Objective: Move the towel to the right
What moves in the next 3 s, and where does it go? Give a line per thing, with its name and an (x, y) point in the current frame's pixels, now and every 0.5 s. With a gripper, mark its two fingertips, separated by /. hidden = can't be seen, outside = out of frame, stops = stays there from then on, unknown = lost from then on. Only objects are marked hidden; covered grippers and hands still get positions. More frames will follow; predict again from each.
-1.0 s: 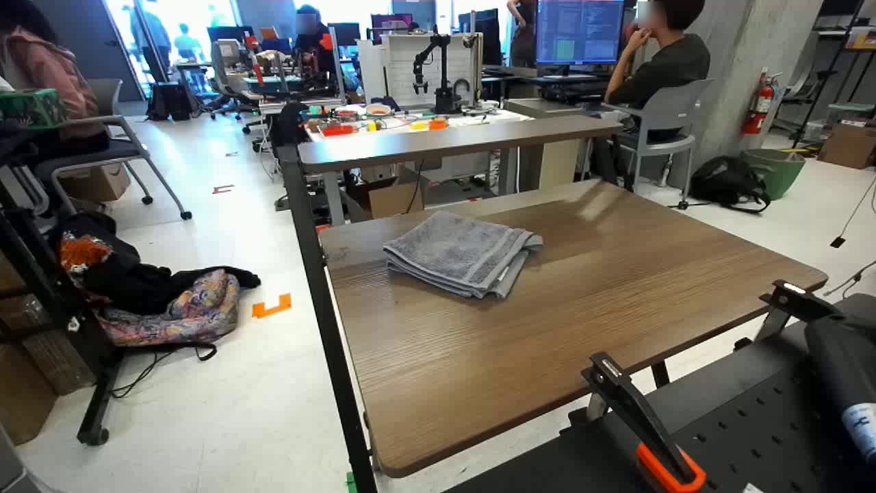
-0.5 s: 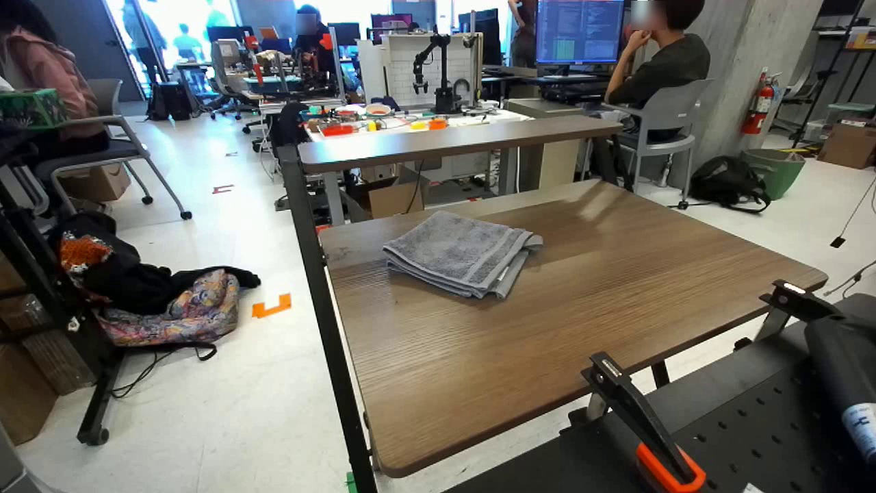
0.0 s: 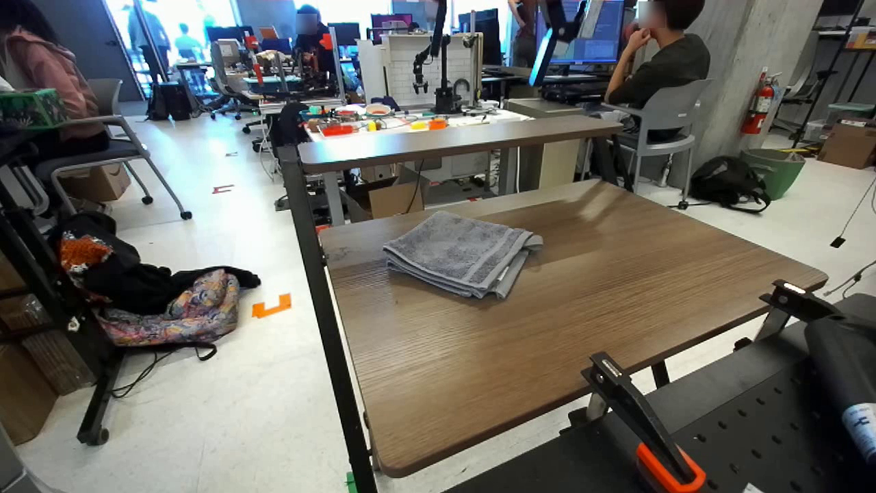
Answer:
folded gray towel: (463, 255) (463, 255) (463, 255) (463, 255) (474, 255) (516, 252) (595, 245)
black two-finger robot gripper: (434, 56)/(532, 85) (442, 170)/(521, 183) (434, 220)/(501, 229) (436, 240)/(499, 248) (451, 249)/(512, 256) (493, 247)/(554, 255) (572, 240)/(631, 250)

